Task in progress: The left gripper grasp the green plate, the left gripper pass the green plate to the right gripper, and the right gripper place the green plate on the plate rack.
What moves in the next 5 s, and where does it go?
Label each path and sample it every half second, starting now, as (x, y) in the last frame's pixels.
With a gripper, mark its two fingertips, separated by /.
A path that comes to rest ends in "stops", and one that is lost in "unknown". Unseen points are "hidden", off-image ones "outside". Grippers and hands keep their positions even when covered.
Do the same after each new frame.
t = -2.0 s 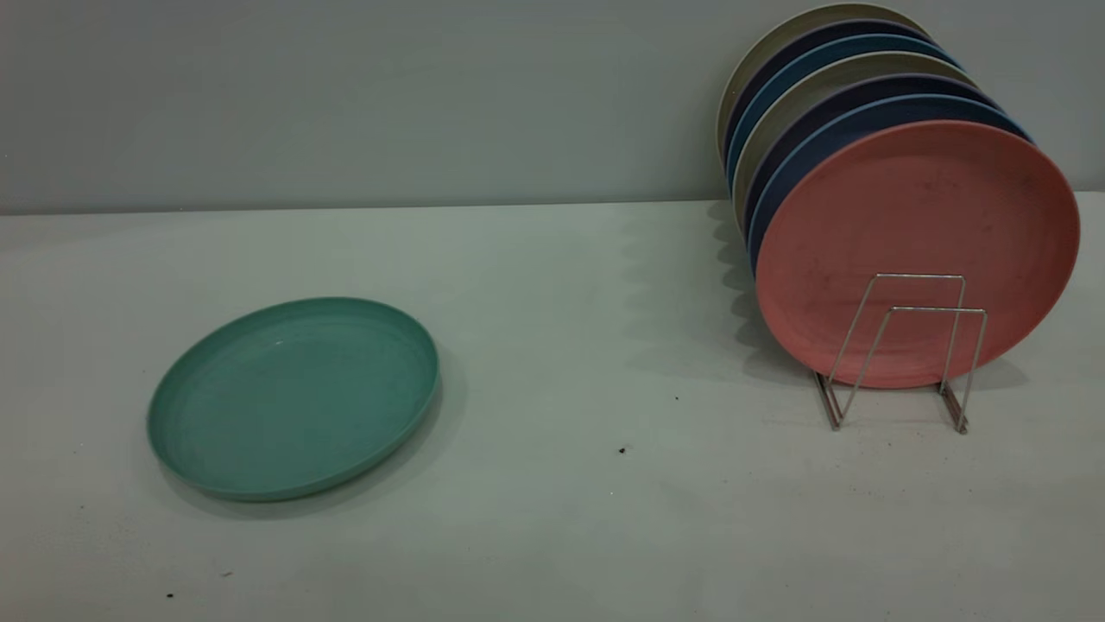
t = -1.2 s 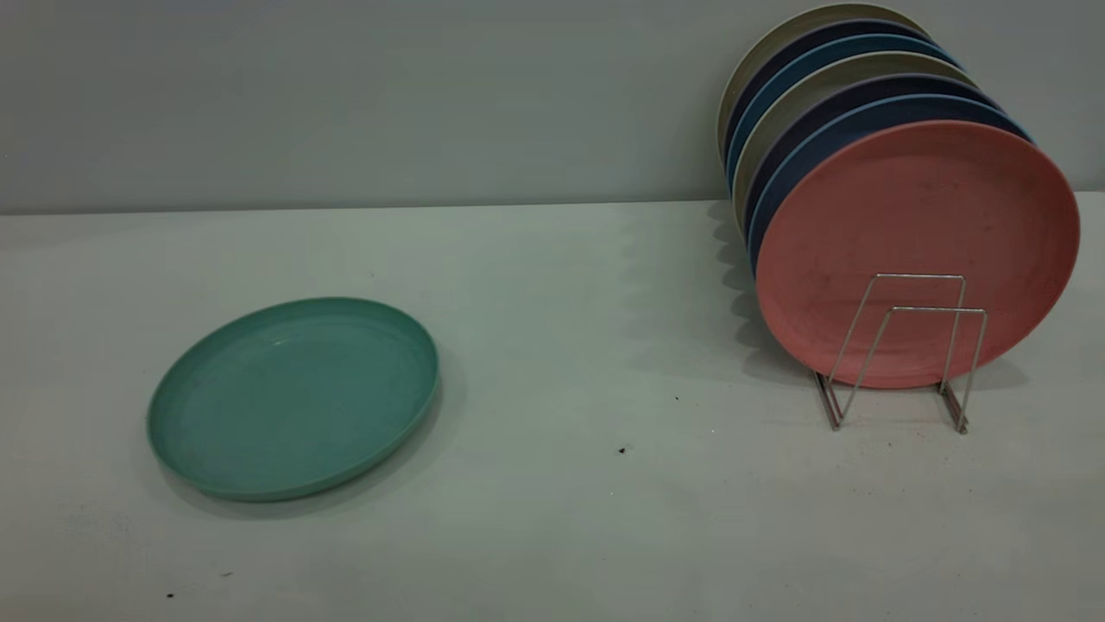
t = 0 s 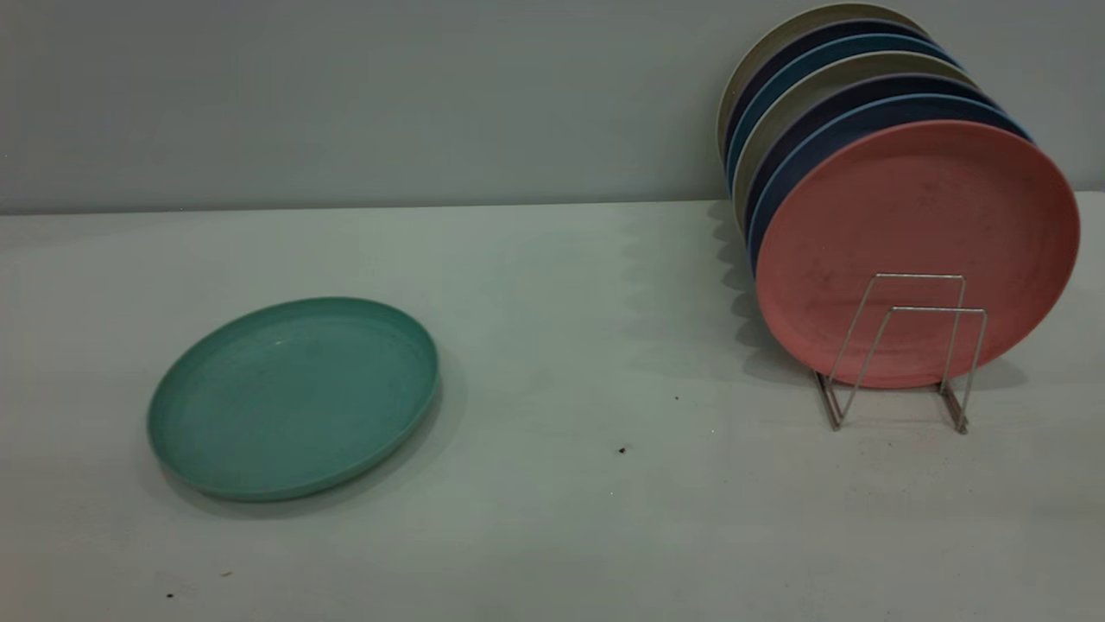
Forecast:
green plate: (293, 399) (293, 399) (293, 399) (293, 399) (299, 396) (305, 361) (413, 308) (559, 333) (639, 351) (682, 333) (725, 307)
robot's left gripper: outside (97, 235)/(148, 204) (111, 331)/(150, 290) (75, 464)/(111, 418) (175, 470)/(199, 437) (197, 437)/(198, 435) (273, 312)/(274, 311) (418, 343)/(419, 342) (485, 364)/(486, 363) (523, 346)/(525, 345) (473, 312)/(491, 288)
robot's right gripper: outside outside (1069, 149)/outside (1069, 143)/outside (1074, 127)/outside (1060, 134)/outside (890, 259)/(930, 267) (812, 332)/(847, 341) (817, 336)/(852, 344) (791, 330)/(813, 339) (815, 320)/(822, 323)

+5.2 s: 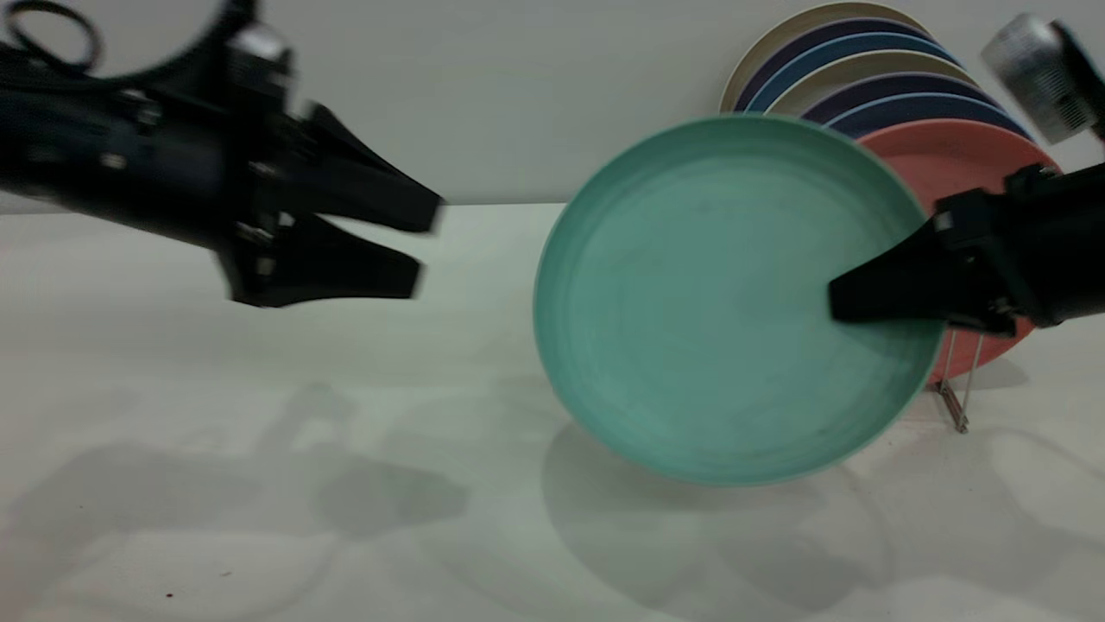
green plate: (739, 299) (854, 324) (916, 255) (977, 187) (982, 185) (950, 262) (934, 283) stops
robot's left gripper: (415, 283)/(433, 220) (150, 405)/(197, 368) (95, 389)/(146, 366) (96, 383)/(148, 363) (97, 382)/(149, 361) (100, 377)/(153, 357) (61, 343)/(116, 336) outside outside outside outside
robot's right gripper: (840, 304)/(846, 307) (938, 246)/(939, 238) (1034, 74)/(1032, 64) (1057, 37)/(1057, 26) (1023, 98)/(1023, 86) (988, 145)/(990, 108) (928, 95)/(979, 85) outside outside outside outside

